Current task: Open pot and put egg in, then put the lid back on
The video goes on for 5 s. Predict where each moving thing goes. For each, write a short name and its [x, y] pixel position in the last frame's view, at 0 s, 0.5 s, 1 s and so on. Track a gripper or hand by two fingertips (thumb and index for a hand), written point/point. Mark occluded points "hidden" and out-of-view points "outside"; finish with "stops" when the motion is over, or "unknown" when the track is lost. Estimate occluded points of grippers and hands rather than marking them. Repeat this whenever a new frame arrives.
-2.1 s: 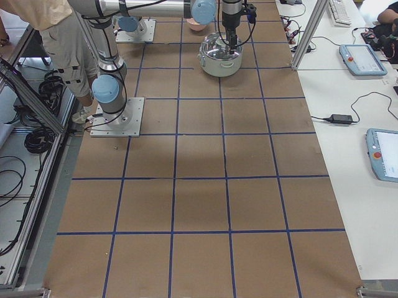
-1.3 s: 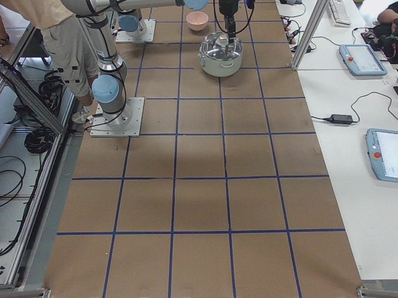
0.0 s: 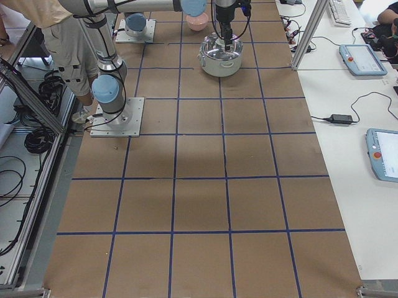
bystander's hand: outside outside outside outside outside outside [83, 58]/[79, 62] [85, 52]/[81, 57] [87, 47]/[83, 52] [85, 51]/[82, 56] [82, 58]/[79, 63]
robot's left gripper: [201, 5]/[202, 11] [198, 11]/[199, 18] [196, 12]/[198, 19] [194, 14]/[197, 21] [195, 16]/[197, 23] [195, 18]/[197, 25] [196, 19]/[199, 26] [196, 20]/[198, 26] stops
robot's right gripper: [224, 38]/[228, 50] [222, 41]/[226, 53] [222, 40]/[226, 52] [224, 38]/[228, 50] [223, 38]/[226, 50] [223, 38]/[226, 51] [225, 35]/[228, 48] [227, 24]/[231, 35] [227, 20]/[230, 31] [224, 26]/[227, 37] [225, 27]/[229, 37]

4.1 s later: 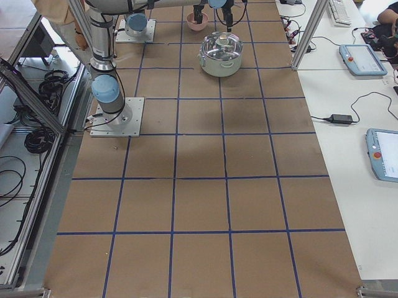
bystander's hand: [87, 45]/[84, 50] [84, 53]/[81, 58] [81, 61]/[78, 66] [76, 75]/[73, 80] [60, 131]/[55, 139] [43, 187]/[38, 197] outside outside outside outside outside
robot's left gripper: [195, 20]/[198, 27] [195, 21]/[197, 27] [194, 22]/[197, 28] [195, 24]/[196, 28] [195, 24]/[197, 27] [196, 22]/[198, 26] [199, 18]/[201, 21] [202, 11]/[204, 15] [205, 8]/[206, 12] [206, 6]/[208, 10] [209, 5]/[210, 8]
robot's right gripper: [226, 21]/[229, 32] [223, 27]/[226, 38] [225, 27]/[229, 37] [225, 30]/[230, 39] [223, 33]/[229, 41] [222, 35]/[227, 42] [223, 36]/[227, 42] [222, 36]/[226, 42] [221, 37]/[225, 43] [222, 37]/[226, 41] [224, 33]/[227, 37]

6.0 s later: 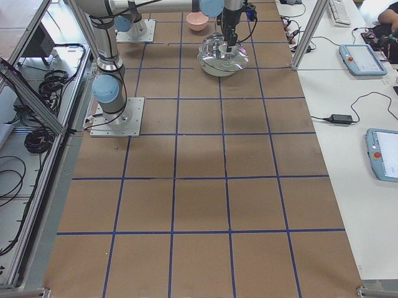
glass pot lid: [225, 56] [225, 57] [225, 58] [225, 58] [226, 58] [227, 58] [226, 54] [224, 48] [223, 43] stops
robot's left gripper: [219, 21]/[219, 25] [222, 32]/[222, 36] [221, 37]/[221, 41] [222, 35]/[222, 40] [223, 21]/[223, 29] [216, 1]/[216, 9] outside outside outside stops
robot's right gripper: [226, 45]/[229, 51] [227, 47]/[230, 53] [226, 47]/[229, 53] [226, 47]/[229, 53] [227, 47]/[230, 53] [229, 47]/[232, 53] [228, 39]/[230, 45] [224, 34]/[226, 39] stops

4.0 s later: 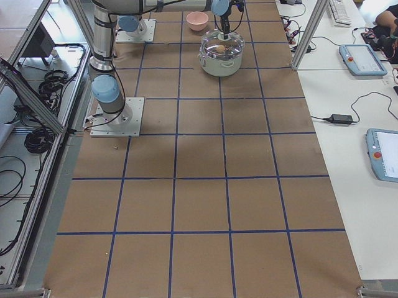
robot's right gripper: [224, 34]/[226, 39] [225, 34]/[226, 39] [223, 35]/[225, 40] [221, 35]/[223, 40] [222, 36]/[224, 40] [224, 36]/[226, 41] [224, 36]/[226, 41] [224, 36]/[226, 41] [224, 34]/[226, 41] [225, 32]/[228, 40] [233, 25]/[235, 36]

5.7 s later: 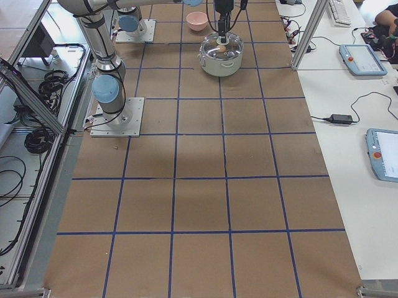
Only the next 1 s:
robot's right gripper: [228, 31]/[224, 43] [218, 40]/[215, 51] [220, 36]/[219, 47]

